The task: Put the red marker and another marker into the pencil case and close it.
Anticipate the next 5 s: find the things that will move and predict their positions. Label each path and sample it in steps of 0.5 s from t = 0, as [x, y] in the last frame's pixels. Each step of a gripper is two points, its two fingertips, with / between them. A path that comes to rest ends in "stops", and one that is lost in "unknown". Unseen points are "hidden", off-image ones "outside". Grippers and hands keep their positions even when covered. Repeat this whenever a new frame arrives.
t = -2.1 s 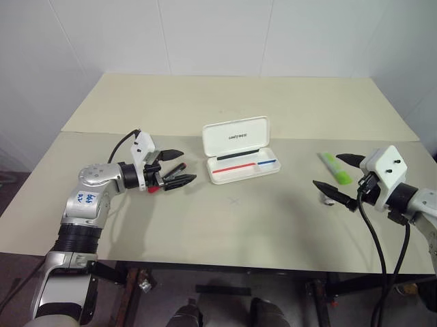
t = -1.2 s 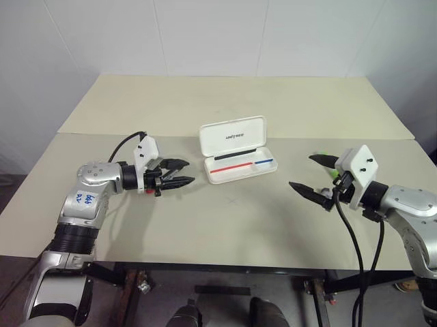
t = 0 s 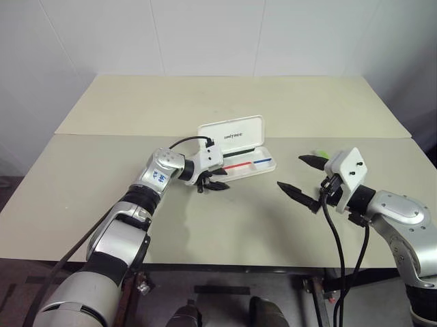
white pencil case: [236, 150] [236, 150] [241, 154] [247, 169] [247, 180] [248, 184] stops
red-capped black marker: hidden hidden hidden hidden [164, 181] [165, 181] [167, 181] [167, 181] [167, 181] [170, 179] [173, 176]
left gripper: [228, 174]/[230, 187] [227, 177]/[229, 187] [227, 181]/[229, 186] [228, 197]/[229, 203] [226, 209]/[228, 214] [227, 213]/[227, 227] [233, 198]/[233, 224] [200, 179]/[207, 204] [169, 179]/[181, 191] [169, 180]/[179, 188] [176, 176]/[182, 183]
right gripper: [298, 157]/[277, 182] [305, 154]/[282, 178] [311, 154]/[288, 179] [317, 159]/[294, 183] [317, 162]/[294, 186] [318, 162]/[295, 185] [316, 162]/[293, 185] [298, 164]/[281, 193] [287, 158]/[275, 194] [289, 155]/[277, 192] [293, 156]/[279, 191]

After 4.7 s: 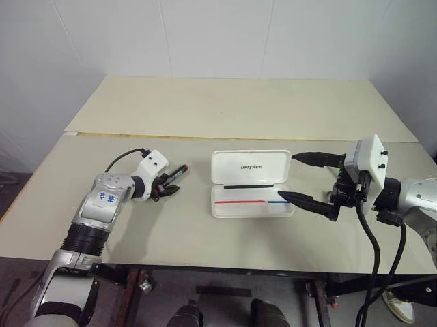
white pencil case: [252, 184] [250, 183] [250, 183] [251, 183] [252, 183] [251, 183] [252, 183] [252, 183] [250, 183] [245, 182] [240, 181]
red-capped black marker: [171, 178] [175, 175] [185, 172] [211, 178] [236, 184] [251, 190] [249, 192] [247, 193] [245, 193] [241, 192] [236, 191]
green highlighter: [336, 170] [334, 169] [334, 168] [336, 169] [338, 169] [337, 168] [338, 169] [337, 168] [334, 167] [329, 164] [323, 161]
small grey eraser: [331, 198] [330, 196] [329, 196] [331, 196] [333, 197] [331, 196] [333, 197] [332, 197] [330, 196] [325, 193] [320, 190]
left gripper: [173, 179]/[180, 187] [178, 174]/[182, 180] [188, 169]/[190, 175] [212, 175]/[214, 181] [236, 180]/[238, 188] [250, 184]/[252, 194] [250, 179]/[251, 199] [237, 166]/[238, 192] [216, 147]/[218, 176] [206, 139]/[209, 170] [201, 140]/[205, 171]
right gripper: [291, 157]/[277, 192] [295, 155]/[280, 190] [301, 154]/[285, 187] [310, 158]/[291, 189] [318, 162]/[297, 192] [324, 163]/[300, 193] [325, 162]/[300, 192] [337, 163]/[312, 186] [358, 163]/[332, 176] [348, 159]/[334, 164] [329, 165]/[322, 169]

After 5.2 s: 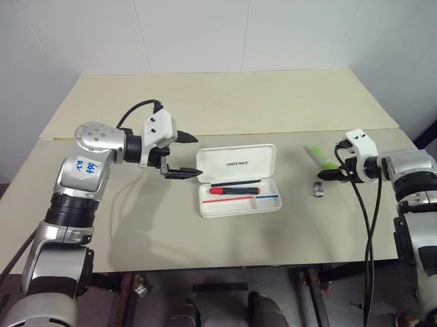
green highlighter: [321, 160] [309, 158] [313, 155] [316, 157] [268, 196] [249, 199] [231, 203] [231, 200] [231, 203] [236, 204] [236, 204]
left gripper: [199, 141]/[203, 172] [200, 140]/[206, 172] [203, 140]/[207, 172] [203, 149]/[206, 179] [191, 162]/[193, 191] [191, 170]/[193, 200] [190, 178]/[192, 208] [190, 178]/[192, 208] [192, 177]/[194, 207] [202, 174]/[204, 204] [211, 170]/[212, 201]
right gripper: [325, 171]/[317, 175] [318, 167]/[313, 171] [321, 162]/[316, 166] [333, 162]/[326, 173] [285, 191]/[285, 206] [264, 193]/[265, 207] [244, 195]/[245, 209] [241, 189]/[246, 207] [247, 176]/[250, 205] [296, 162]/[285, 186] [312, 177]/[304, 194]

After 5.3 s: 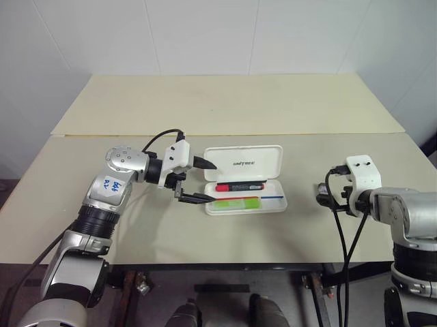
small grey eraser: [322, 190] [321, 190] [323, 189] [308, 186] [285, 190] [272, 198] [269, 201] [271, 203] [274, 203] stops
left gripper: [217, 168]/[216, 200] [211, 170]/[212, 201] [209, 170]/[209, 202] [208, 170]/[209, 202] [208, 171]/[208, 203] [204, 174]/[206, 205] [202, 174]/[204, 205] [199, 172]/[201, 202] [192, 170]/[194, 196] [191, 171]/[191, 180] [197, 160]/[197, 163]
right gripper: [322, 187]/[316, 198] [319, 186]/[315, 192] [321, 185]/[318, 190] [306, 182]/[304, 188] [283, 186]/[281, 193] [268, 194]/[268, 201] [261, 192]/[264, 210] [267, 179]/[270, 209] [293, 174]/[292, 207] [304, 168]/[300, 202] [302, 166]/[296, 199]

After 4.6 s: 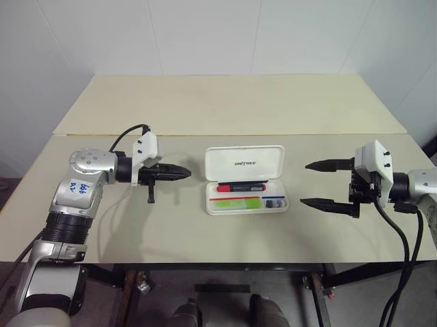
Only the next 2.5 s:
white pencil case: [247, 180] [247, 180] [247, 187] [249, 196] stops
left gripper: [191, 172]/[191, 175] [198, 157]/[199, 159] [218, 160]/[218, 165] [226, 191]/[226, 194] [226, 190]/[227, 195] [208, 163]/[210, 176]
right gripper: [305, 167]/[299, 200] [301, 166]/[295, 199] [300, 168]/[293, 200] [297, 169]/[288, 201] [293, 170]/[283, 202] [298, 171]/[289, 201]

